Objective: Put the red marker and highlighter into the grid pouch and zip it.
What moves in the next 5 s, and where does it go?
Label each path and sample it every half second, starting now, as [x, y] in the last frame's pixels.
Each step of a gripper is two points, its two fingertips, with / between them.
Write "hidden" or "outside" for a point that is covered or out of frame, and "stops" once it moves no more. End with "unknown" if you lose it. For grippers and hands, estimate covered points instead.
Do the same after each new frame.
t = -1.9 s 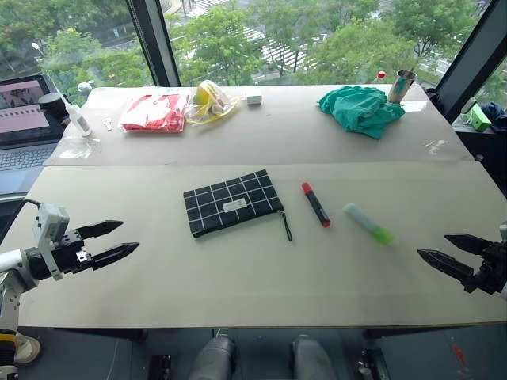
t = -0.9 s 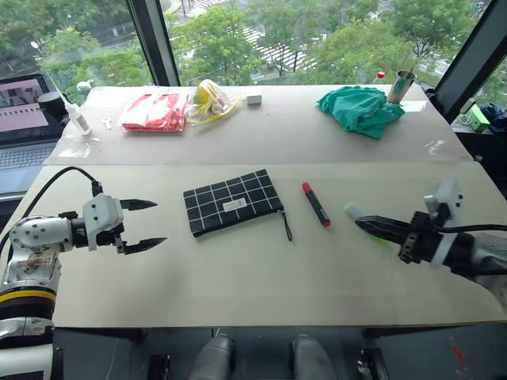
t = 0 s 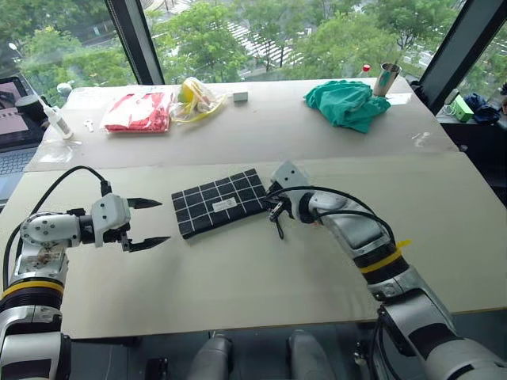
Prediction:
black grid pouch: [222, 203] [222, 202] [223, 202] [223, 201] [224, 201] [227, 201] [231, 202] [232, 203] [233, 203] [235, 202] [237, 202]
left gripper: [162, 203]/[171, 237] [178, 195]/[182, 229] [192, 195]/[192, 225] [198, 206]/[197, 221] [199, 214]/[199, 219] [200, 216]/[200, 221] [201, 218]/[201, 223] [202, 222]/[203, 227] [205, 223]/[205, 227] [206, 222]/[207, 227] [209, 221]/[209, 226]
right gripper: [260, 197]/[259, 200] [260, 199]/[259, 202] [260, 200]/[259, 204] [263, 202]/[262, 205] [269, 200]/[265, 207] [274, 200]/[264, 212] [278, 201]/[263, 217] [278, 206]/[268, 217] [255, 217]/[252, 222] [230, 221]/[228, 225] [239, 221]/[230, 244]

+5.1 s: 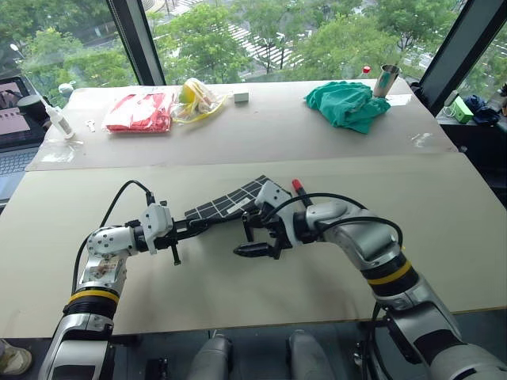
green highlighter: hidden [364, 220] [364, 220] [365, 220] [364, 215] [347, 191] [296, 206] [292, 204] [284, 205] [269, 204] [263, 204]
right gripper: [244, 220]/[233, 251] [369, 168]/[344, 193] [384, 193]/[361, 211] [381, 212]/[356, 226] [375, 216]/[361, 225] [358, 190]/[348, 201] [306, 196]/[303, 215] [298, 194]/[296, 211] [285, 196]/[286, 211] [264, 196]/[265, 211] [256, 196]/[258, 211]

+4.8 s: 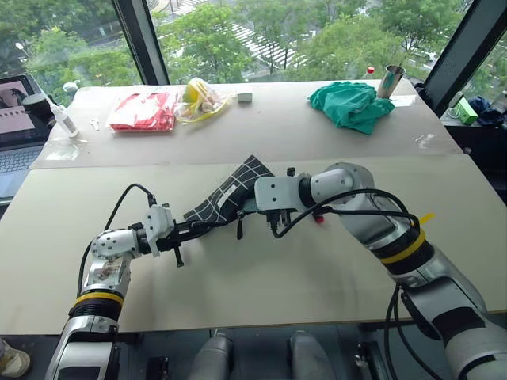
black grid pouch: [235, 194] [238, 199] [238, 195] [239, 195] [240, 195] [241, 196] [243, 205] stops
red-capped black marker: [311, 202] [311, 202] [306, 201] [308, 201] [310, 202] [312, 202] [310, 204] [341, 169] [314, 195] [278, 198] hidden
green highlighter: [262, 204] [265, 204] [258, 199] [260, 195] [262, 191] [264, 188] hidden hidden hidden hidden hidden
left gripper: [212, 224]/[212, 229] [212, 225]/[213, 230] [209, 217]/[210, 222] [210, 215]/[211, 220] [210, 214]/[211, 219] [211, 212]/[212, 218] [212, 221]/[213, 226] stops
right gripper: [254, 196]/[256, 211] [257, 196]/[261, 211] [254, 190]/[253, 207] [277, 191]/[268, 210] [300, 193]/[283, 213] [318, 195]/[299, 215] [316, 205]/[307, 216] [351, 170]/[346, 179] [325, 191]/[323, 200] [286, 192]/[286, 201] [289, 200]/[287, 213]

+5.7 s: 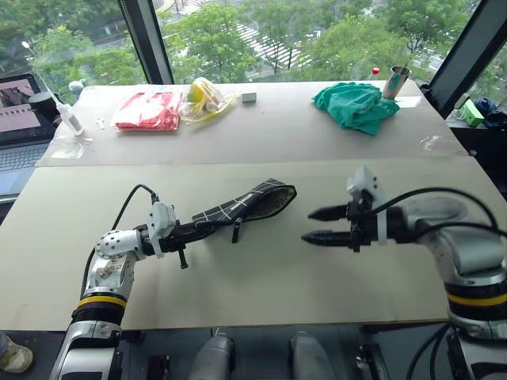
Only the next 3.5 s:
black grid pouch: [245, 205] [245, 205] [245, 205] [245, 205] [264, 215] [253, 211] [260, 225] [265, 236]
left gripper: [216, 224]/[217, 229] [216, 224]/[217, 229] [216, 223]/[217, 228] [215, 223]/[216, 228] [225, 227]/[226, 232] [219, 226]/[220, 230] [226, 215]/[224, 237] [235, 214]/[227, 251]
right gripper: [308, 216]/[301, 237] [279, 228]/[271, 243] [252, 225]/[247, 234] [233, 221]/[231, 226] [321, 216]/[319, 222] [328, 212]/[322, 230] [338, 227]/[333, 248] [346, 235]/[340, 256]

